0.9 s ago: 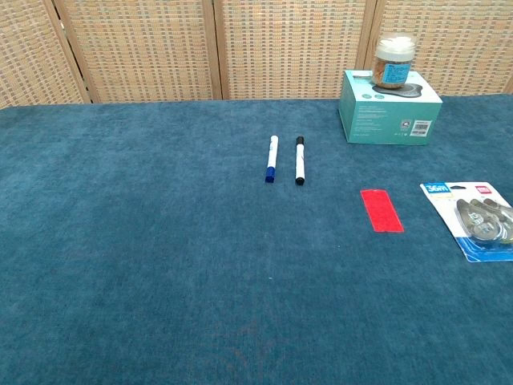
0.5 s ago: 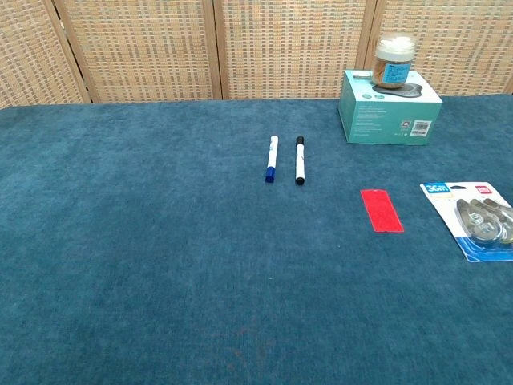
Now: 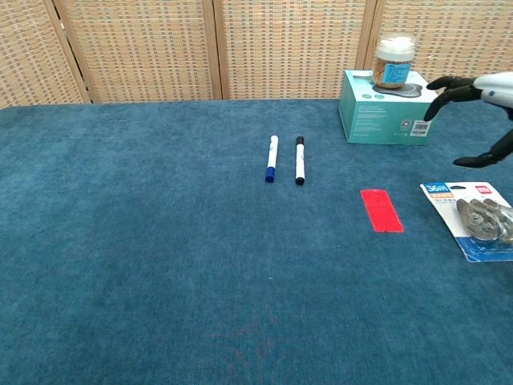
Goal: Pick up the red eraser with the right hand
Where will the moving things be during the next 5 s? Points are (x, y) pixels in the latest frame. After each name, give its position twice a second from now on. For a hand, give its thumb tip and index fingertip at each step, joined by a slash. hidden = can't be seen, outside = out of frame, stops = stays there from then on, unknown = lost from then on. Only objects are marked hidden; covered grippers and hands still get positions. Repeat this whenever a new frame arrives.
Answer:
five-fingered robot hand: (454, 162)/(426, 120) (405, 167)/(385, 149) (387, 187)/(372, 176) (376, 193)/(362, 184) (380, 197)/(366, 188) (382, 201)/(366, 191) (383, 190)/(372, 184) (383, 185)/(376, 180) (380, 190)/(373, 183) (379, 194)/(373, 186) (378, 197)/(378, 191)

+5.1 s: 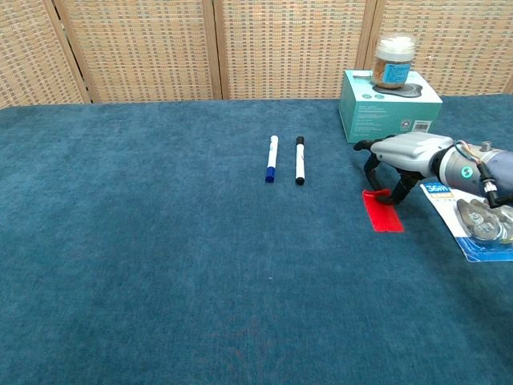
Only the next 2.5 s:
flat red strip: (382, 210) (382, 209) (387, 205) (434, 192) (473, 112) (505, 48)
five-fingered robot hand: (378, 198)/(379, 192) (375, 194)/(380, 188) (386, 189)/(390, 183) (445, 176)/(450, 167) outside outside

